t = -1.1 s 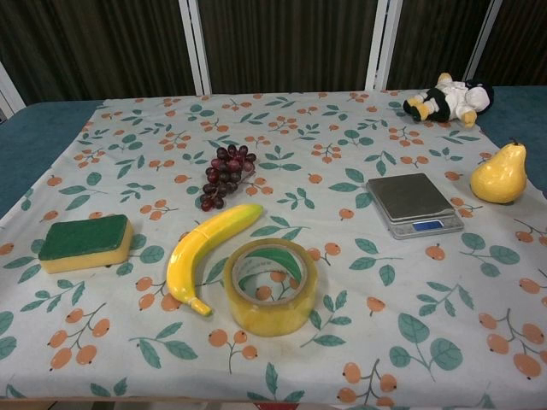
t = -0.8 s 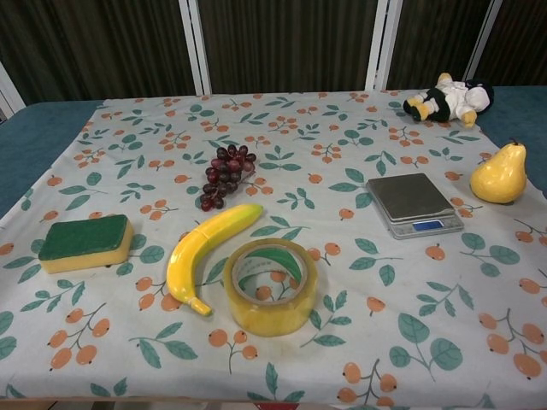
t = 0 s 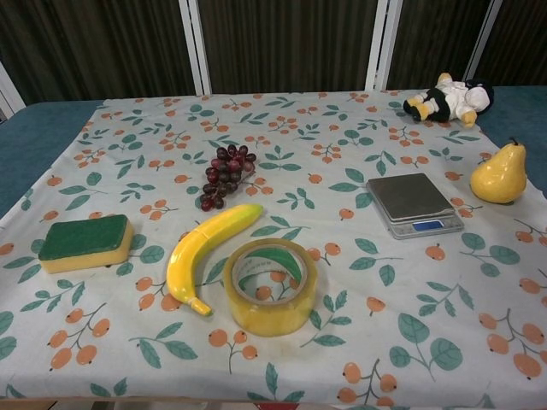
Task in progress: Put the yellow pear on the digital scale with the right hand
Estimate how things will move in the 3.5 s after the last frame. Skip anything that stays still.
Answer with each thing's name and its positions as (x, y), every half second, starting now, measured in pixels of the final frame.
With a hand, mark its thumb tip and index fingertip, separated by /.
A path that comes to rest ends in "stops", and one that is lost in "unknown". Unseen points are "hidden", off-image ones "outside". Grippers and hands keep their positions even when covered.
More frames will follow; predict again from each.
yellow pear: (500, 176) (500, 176) (503, 173) (480, 156) (446, 165) (429, 175) stops
five-fingered robot hand: outside (513, 194)/(501, 137) (508, 195)/(508, 144) (485, 180)/(484, 127) (455, 189)/(448, 135) (444, 202)/(426, 142) (468, 183)/(446, 104) outside

